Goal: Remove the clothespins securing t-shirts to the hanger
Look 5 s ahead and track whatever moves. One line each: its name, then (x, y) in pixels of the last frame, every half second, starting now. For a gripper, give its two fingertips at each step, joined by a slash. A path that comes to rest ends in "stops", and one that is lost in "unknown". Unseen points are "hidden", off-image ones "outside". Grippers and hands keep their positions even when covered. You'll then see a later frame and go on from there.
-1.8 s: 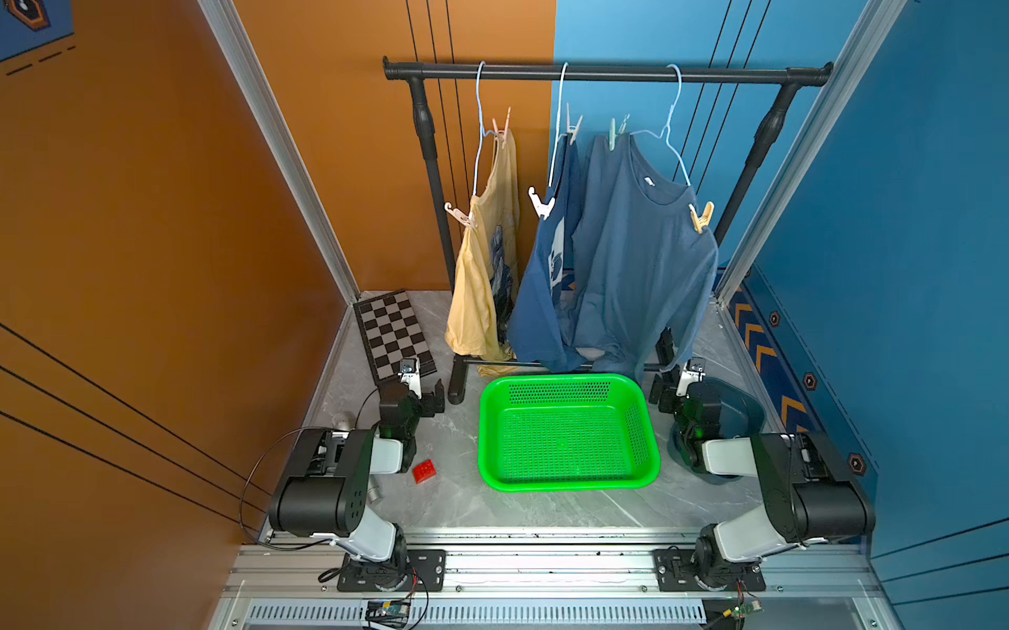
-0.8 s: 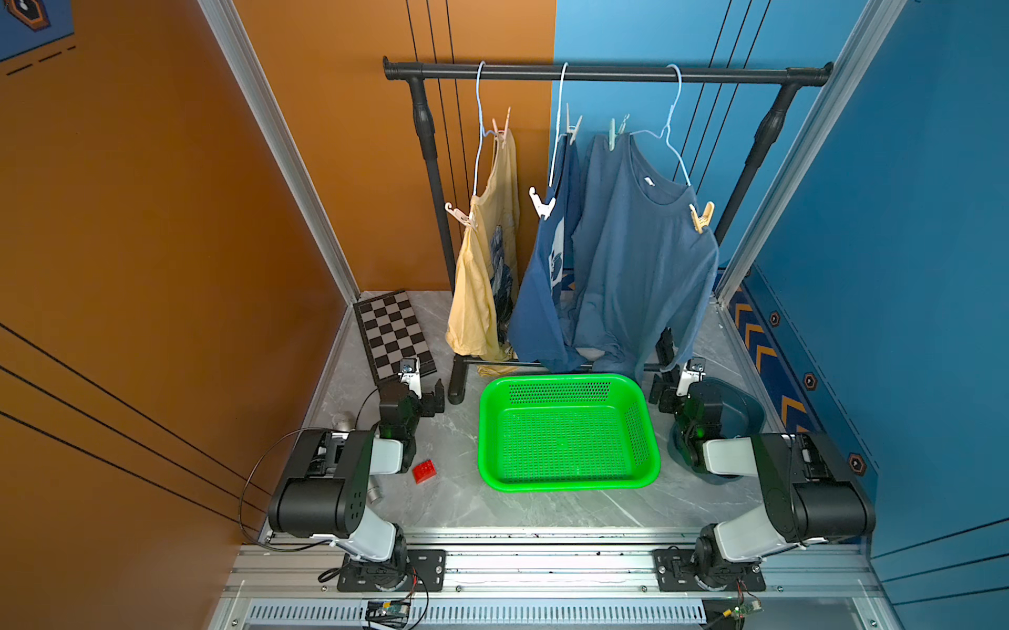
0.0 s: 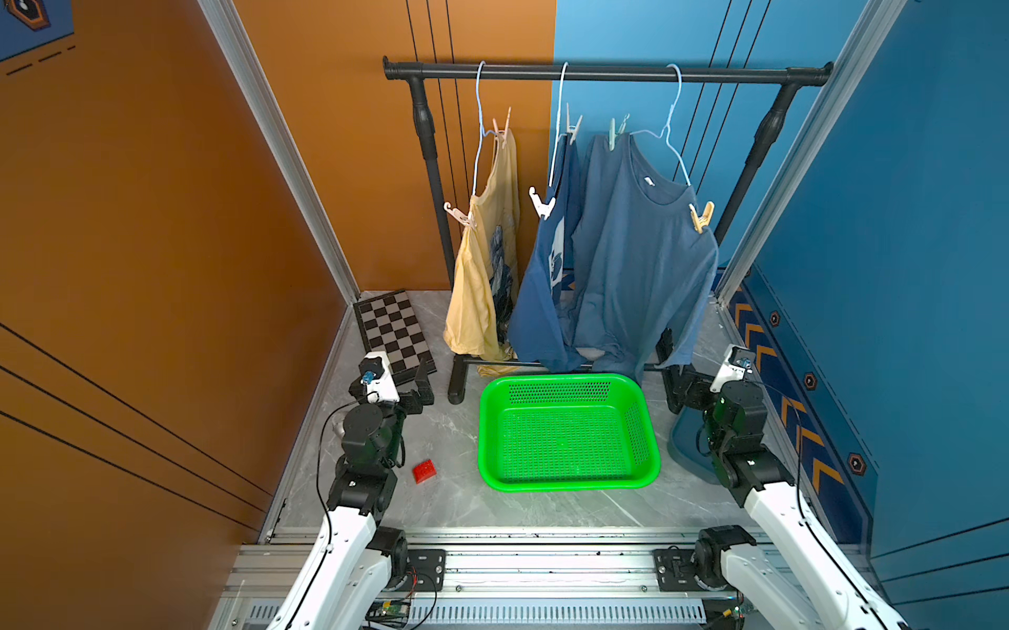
robot's left gripper: (378, 364)/(424, 361) (411, 373)/(458, 379) (463, 368)/(512, 390) (524, 326)/(576, 356) (565, 275)/(619, 305) (601, 226)/(657, 254) (599, 186)/(658, 209) (589, 179)/(647, 199) (594, 170)/(654, 190) stops
robot's right gripper: (688, 362)/(734, 375) (687, 379)/(735, 392) (688, 371)/(738, 379) (693, 323)/(747, 325) (701, 288)/(753, 289) (699, 267)/(742, 264) (693, 254)/(726, 251) (690, 249)/(708, 247) (695, 247)/(702, 246) (704, 241)/(706, 241) (714, 237)/(717, 237)

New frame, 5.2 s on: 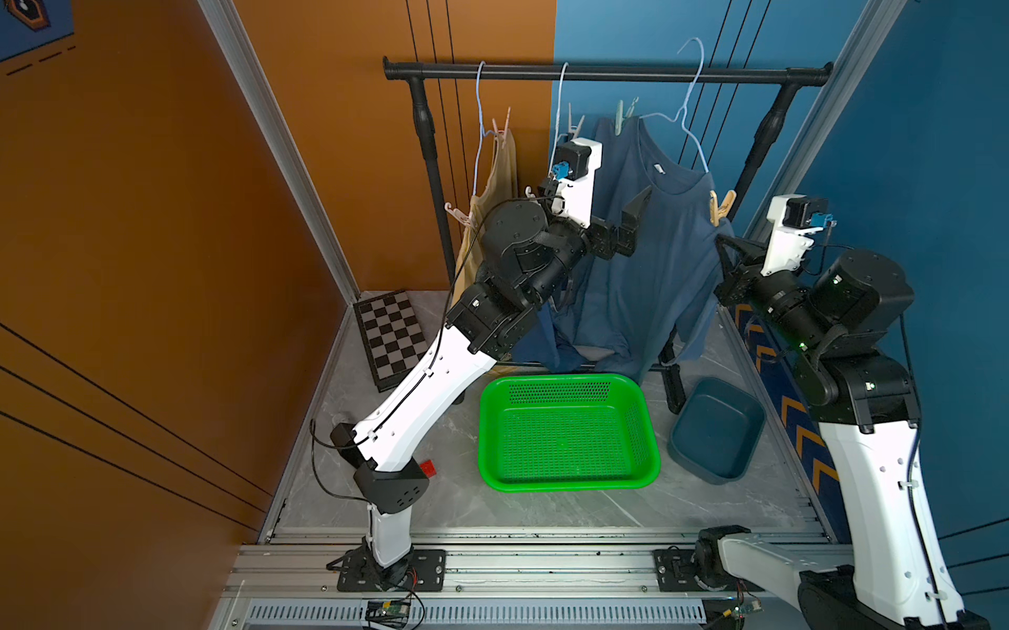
slate blue t-shirt: (645, 254) (653, 256) (660, 278) (672, 292) (684, 288) (700, 238) (646, 280) (611, 353) (586, 404) (574, 424) (576, 428)
light blue wire hanger: (675, 131) (687, 135) (688, 163) (707, 173) (735, 154) (774, 76) (713, 126) (637, 251) (581, 324) (556, 352) (554, 357)
yellow clothespin: (721, 206) (741, 223) (745, 255) (771, 282) (814, 282) (892, 246) (814, 261) (732, 345) (669, 386) (639, 400) (634, 401)
mint green clothespin: (623, 115) (629, 111) (624, 136) (633, 140) (643, 107) (632, 5) (590, 71) (528, 205) (497, 298) (487, 339) hidden
robot's left gripper: (590, 169)/(649, 189) (573, 178)/(632, 199) (557, 210)/(613, 231) (540, 230)/(595, 250) (524, 232)/(581, 251) (511, 237)/(568, 256) (495, 254)/(551, 274) (481, 281)/(535, 301) (477, 335)/(529, 361) (488, 343)/(537, 369) (531, 331)/(558, 344)
robot's right gripper: (720, 237)/(723, 237) (741, 247)/(744, 247) (738, 288)/(741, 288) (758, 314)/(761, 313) (795, 316)/(798, 315) (854, 286)/(858, 284) (795, 296)/(797, 295) (725, 374)/(726, 371) (673, 407)/(674, 404) (648, 421)/(649, 419) (645, 421)/(646, 419)

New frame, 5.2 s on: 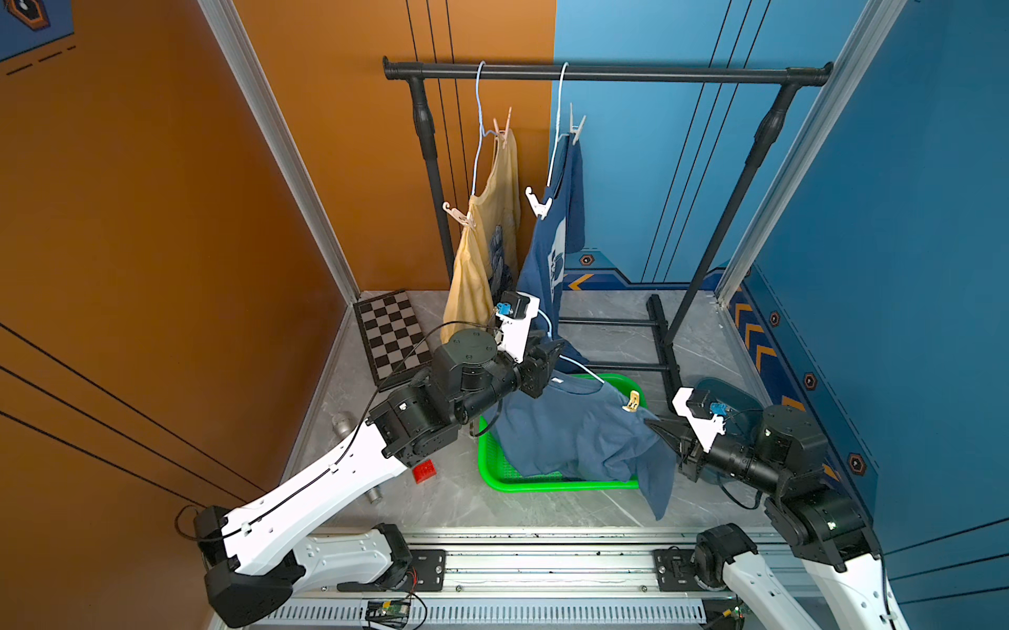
slate blue t-shirt: (577, 430) (577, 430) (575, 427) (569, 416) (561, 409) (559, 423) stops
light blue wire hanger: (553, 359) (553, 359) (551, 355) (546, 339) (544, 335) (548, 360) (550, 366) stops
yellow clothespin: (632, 402) (632, 402) (630, 392) (625, 371) (619, 365) (620, 391) (622, 398) (624, 398) hidden hidden hidden
robot's left gripper: (543, 333)/(563, 343) (548, 335)/(558, 339) (551, 336)/(553, 337) (543, 331)/(545, 332) (539, 305)/(541, 306) (554, 344)/(556, 346) (555, 350)/(557, 351) stops
robot's right gripper: (645, 420)/(647, 418) (644, 420)/(646, 418) (643, 420)/(646, 415) (640, 424)/(669, 386) (646, 404)/(676, 363) (646, 427)/(668, 379) (641, 429)/(658, 380) (627, 423)/(639, 381) (620, 418)/(628, 386) (620, 407)/(627, 385) (619, 408)/(624, 388)

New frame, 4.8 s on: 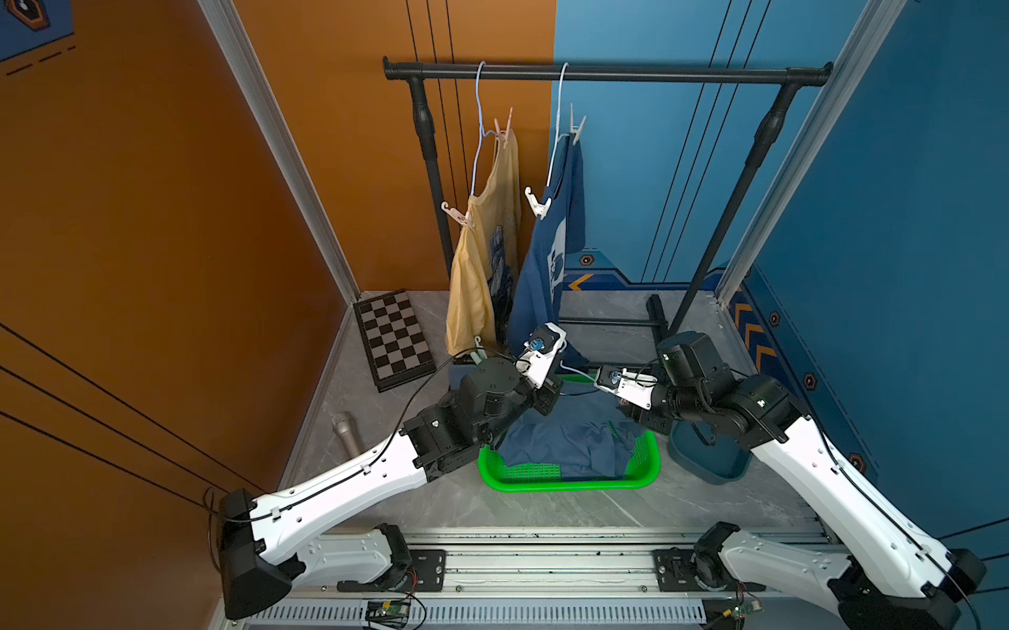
light blue wire hanger: (552, 367) (553, 369) (554, 369) (556, 371) (564, 380) (568, 382) (571, 379) stops
mint green clothespin: (478, 350) (478, 350) (479, 351) (480, 354) (489, 362) (494, 364) stops
robot's left gripper: (561, 353)/(563, 354) (562, 353)/(564, 355) (562, 353)/(564, 355) (564, 355)/(566, 357) (573, 363)/(575, 365) (578, 368)/(580, 370) (583, 363)/(585, 365) (584, 364)/(586, 365) (583, 364)/(585, 366) (578, 365)/(580, 366) (591, 361)/(593, 363)
robot's right gripper: (619, 408)/(625, 386) (620, 408)/(624, 391) (624, 403)/(627, 391) (655, 390)/(660, 379) (695, 411)/(703, 403) (711, 415)/(721, 408) (696, 429)/(708, 421) (692, 433)/(704, 424) (685, 438)/(700, 427) (696, 418)/(722, 404) (692, 363)/(726, 346)

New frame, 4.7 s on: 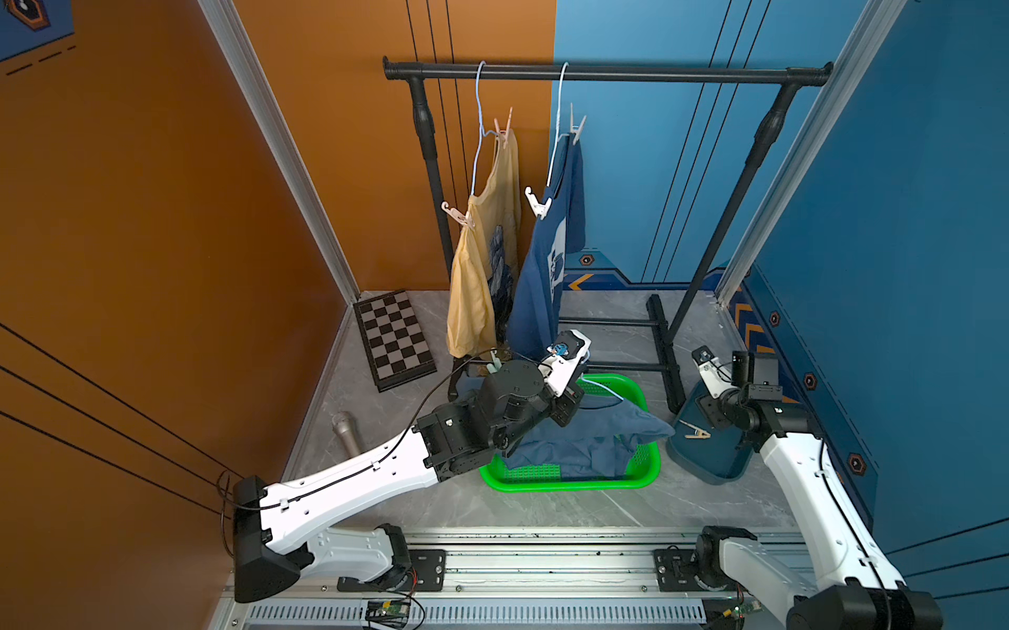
light blue wire hanger: (572, 378) (584, 376) (593, 375) (597, 375) (596, 375) (595, 377) (585, 391) (574, 408) (578, 419) stops
mint green clothespin: (494, 362) (506, 357) (516, 353) (518, 356) (519, 354) (517, 352) (513, 371) (508, 395) (515, 408) (522, 414) (523, 419)
robot's left gripper: (582, 364)/(584, 366) (599, 360)/(601, 362) (608, 358)/(610, 360) (611, 361)/(613, 363) (611, 358)/(613, 360) (586, 342)/(616, 364) (511, 344)/(554, 385) (499, 391)/(523, 445) (499, 400)/(512, 454) (503, 396)/(512, 448) (512, 395)/(519, 445)
robot's right gripper: (704, 403)/(733, 389) (664, 370)/(694, 344) (620, 390)/(635, 362) (598, 387)/(606, 367) (590, 377)/(594, 367) (590, 373)/(590, 371) (583, 384)/(583, 381) (578, 403)/(578, 401) (586, 415)/(585, 413) (588, 420)/(587, 418) (586, 425)/(585, 423)

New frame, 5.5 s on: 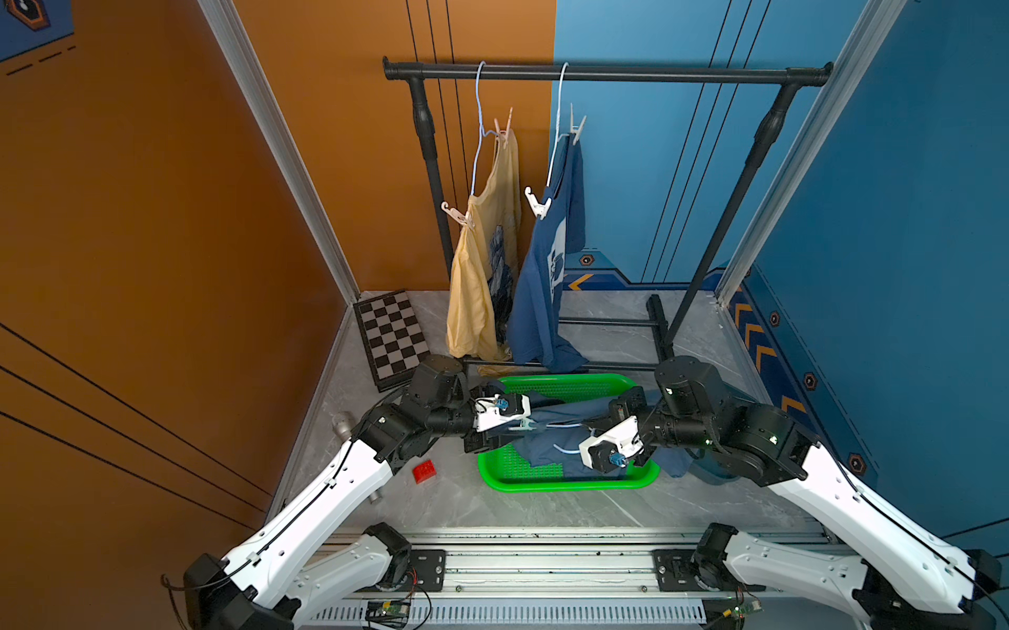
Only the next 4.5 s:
light blue wire hanger: (579, 428) (579, 424) (579, 419) (575, 406) (572, 395) (573, 390) (574, 385) (572, 377) (573, 369) (575, 367)
mint green clothespin: (522, 425) (518, 422) (515, 418) (513, 405) (513, 400) (515, 407) (519, 410) (531, 411) (547, 402) (555, 391)
robot's left gripper: (518, 405)/(522, 437) (522, 416)/(524, 429) (513, 412)/(514, 424) (509, 398)/(514, 408) (510, 402)/(516, 411) (511, 405)/(517, 413) (513, 408)/(519, 414) (525, 418)/(532, 425) (540, 402)/(547, 404) (546, 390)/(554, 391)
robot's right gripper: (585, 425)/(584, 423) (584, 424)/(583, 422) (587, 417)/(587, 414) (577, 403)/(576, 401) (568, 395)/(568, 393) (565, 383)/(566, 372) (570, 385)/(573, 357) (591, 381)/(601, 338) (570, 410)/(580, 364) (560, 404)/(563, 376)

